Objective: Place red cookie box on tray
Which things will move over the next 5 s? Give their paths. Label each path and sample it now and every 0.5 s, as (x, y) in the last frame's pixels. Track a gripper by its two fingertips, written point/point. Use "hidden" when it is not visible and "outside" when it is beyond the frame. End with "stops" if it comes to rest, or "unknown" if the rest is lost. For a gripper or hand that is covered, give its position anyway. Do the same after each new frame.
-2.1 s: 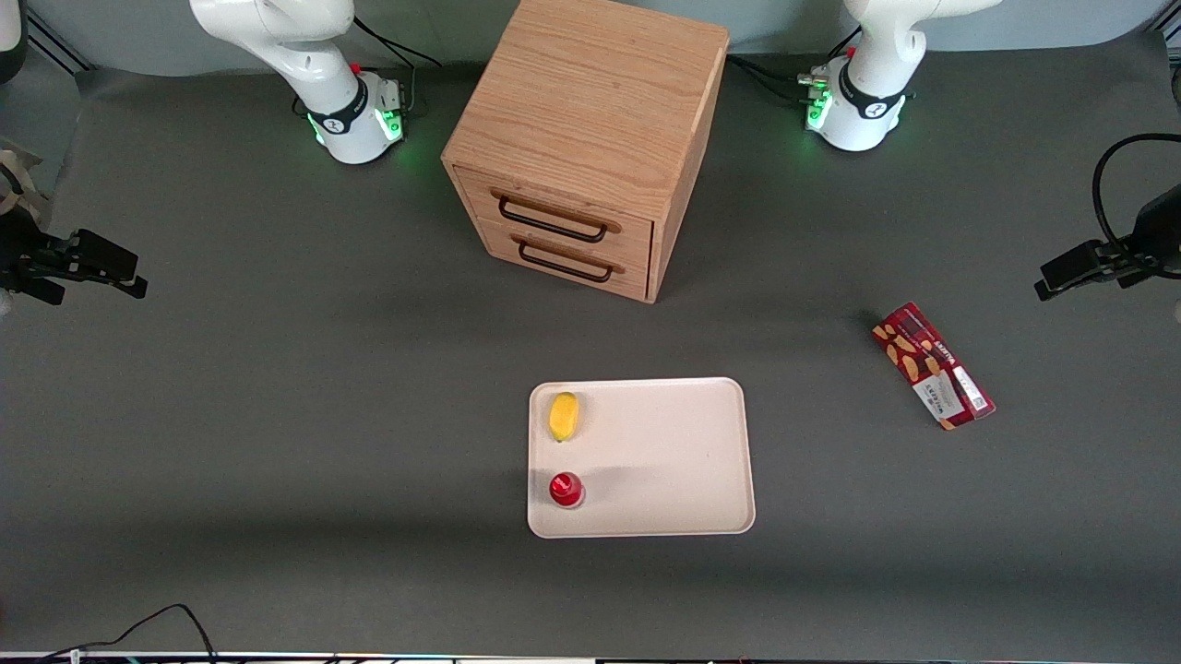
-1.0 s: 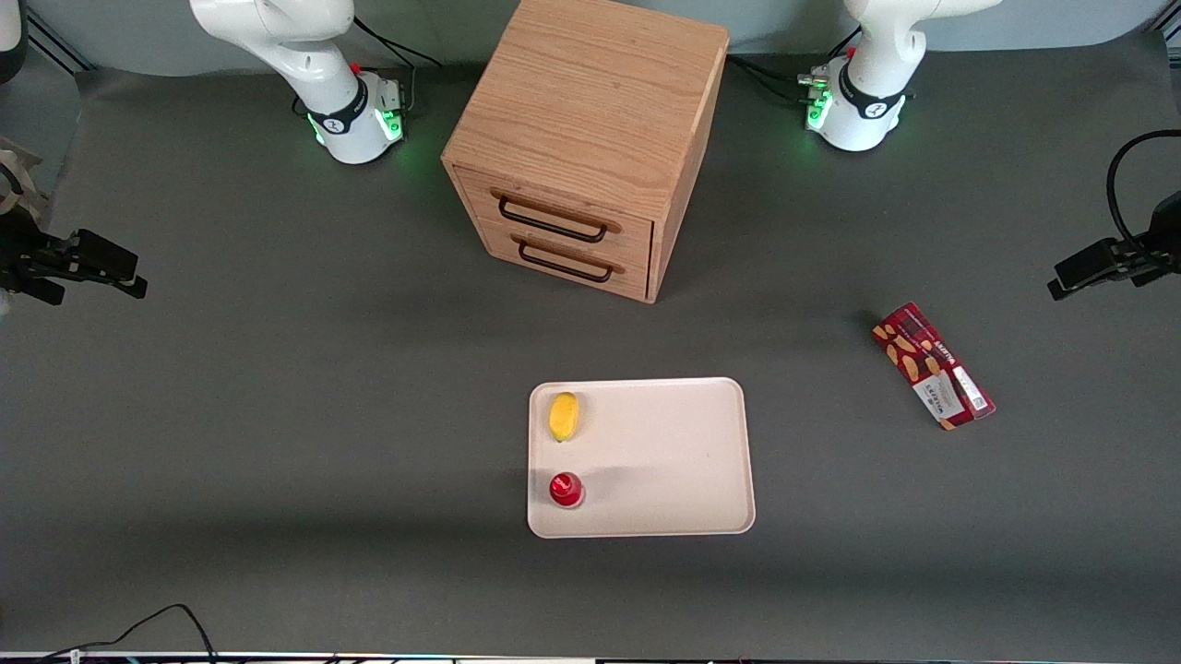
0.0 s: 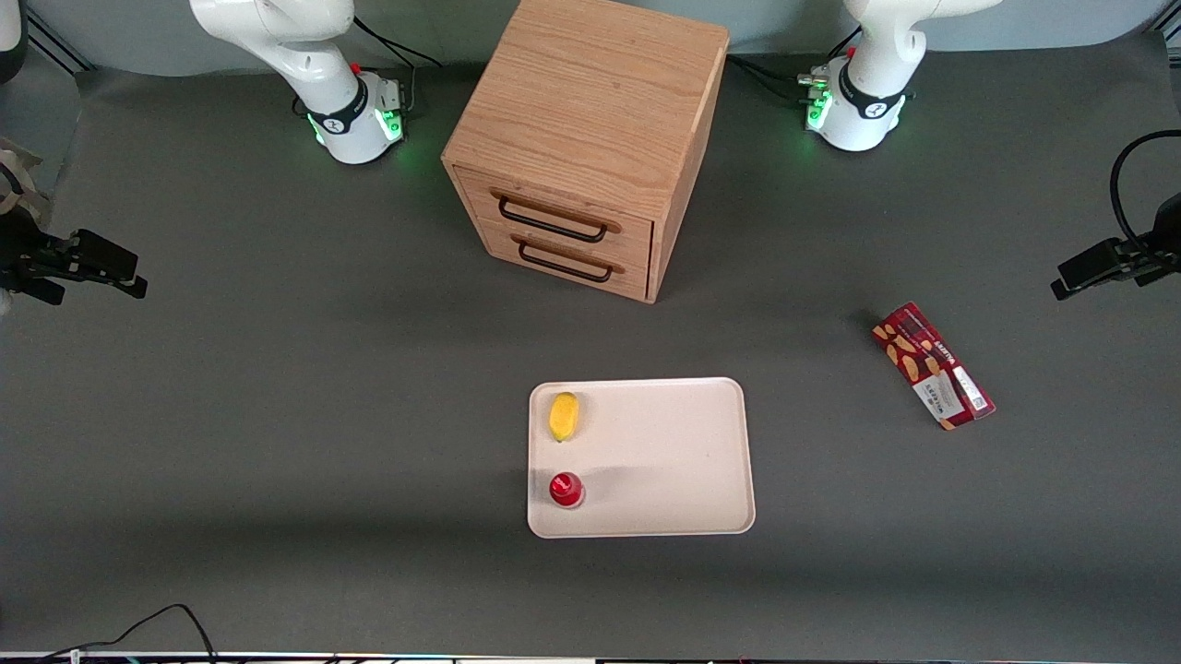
red cookie box: (934, 367) (934, 367) (934, 367) (934, 367) (934, 367) (934, 367) (934, 367) (934, 367) (934, 367) (946, 363) (972, 354)
gripper: (1058, 292)/(1133, 279) (1058, 292)/(1133, 279) (1058, 292)/(1133, 279) (1050, 299)/(1123, 286) (1001, 342)/(1062, 329) (961, 377)/(1014, 363) (941, 376)/(989, 360) (934, 381)/(979, 363) (940, 379)/(964, 369) (947, 376)/(953, 373) (986, 367)/(991, 365)

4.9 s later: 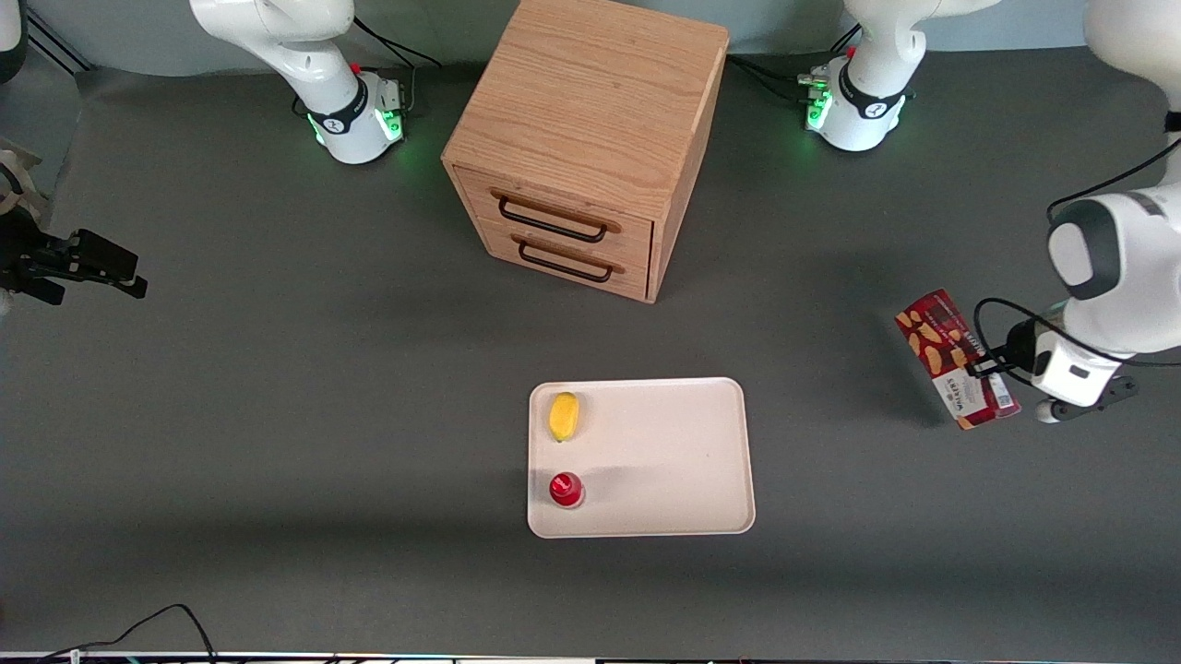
red cookie box: (958, 360) (1019, 335) (1085, 295) (1073, 275) (963, 283) (851, 318) (781, 373) (715, 425) (696, 444) stops
gripper: (972, 370)/(978, 368) (1036, 348)/(1042, 346) (1104, 305)/(1112, 303) (1090, 287)/(1098, 284) (977, 298)/(984, 294) (866, 329)/(872, 324) (779, 378)/(784, 373) (729, 437)/(733, 433) (709, 454)/(713, 449) (704, 448)/(708, 444) (702, 457)/(720, 439)

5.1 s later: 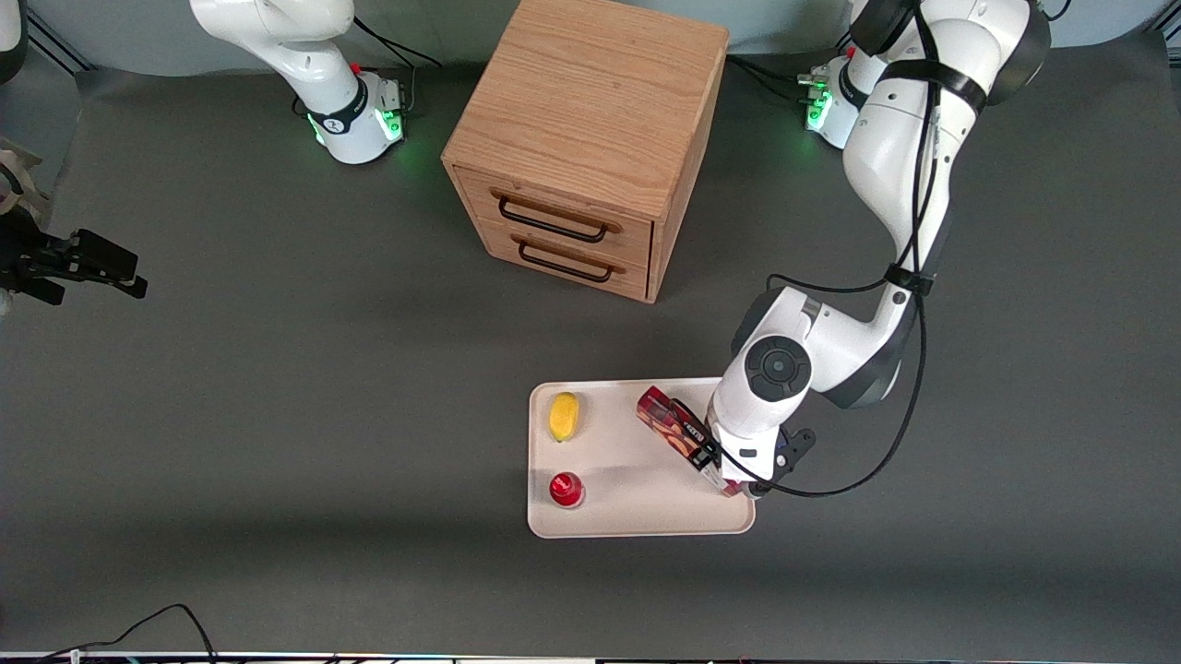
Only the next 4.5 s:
gripper: (702, 461)/(725, 438) (727, 472)/(765, 431) (844, 421)/(896, 377) (975, 341)/(1043, 301) (1108, 281)/outside (1089, 285)/(1174, 267) (1096, 287)/(1179, 269) (1121, 289)/outside (1102, 289)/outside (1096, 272)/outside

